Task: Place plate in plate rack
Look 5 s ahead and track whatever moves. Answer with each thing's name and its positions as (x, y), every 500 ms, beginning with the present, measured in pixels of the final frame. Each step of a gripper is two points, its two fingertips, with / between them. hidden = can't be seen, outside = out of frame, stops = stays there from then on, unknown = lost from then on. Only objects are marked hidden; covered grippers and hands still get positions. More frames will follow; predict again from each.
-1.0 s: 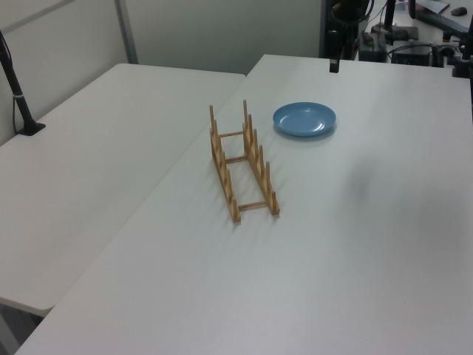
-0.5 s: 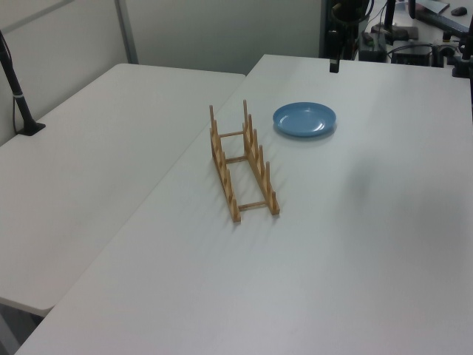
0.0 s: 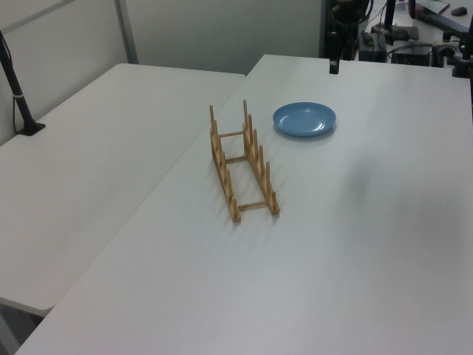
blue plate: (305, 119) (305, 119) (305, 119) (305, 119) (307, 118) (304, 116) (297, 97) (280, 54) (259, 31) (247, 42) (238, 71)
gripper: (346, 61)/(333, 73) (338, 62)/(324, 73) (325, 82)/(310, 92) (331, 96)/(318, 107) (325, 108)/(319, 113) (321, 108)/(318, 110) (315, 86)/(314, 86) (294, 25)/(293, 26) outside (253, 5)/(253, 7) (240, 33)/(240, 35)

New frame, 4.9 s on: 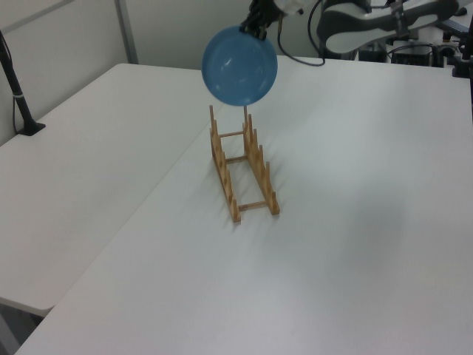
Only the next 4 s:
blue plate: (239, 66) (234, 89) (238, 95) (235, 116) stops
gripper: (243, 27)/(242, 30) (235, 49)/(235, 52) (234, 56)/(234, 59) (232, 51)/(231, 75) (230, 58)/(213, 77) (272, 84)/(248, 91) (329, 59)/(309, 69) (338, 56)/(320, 66) unknown

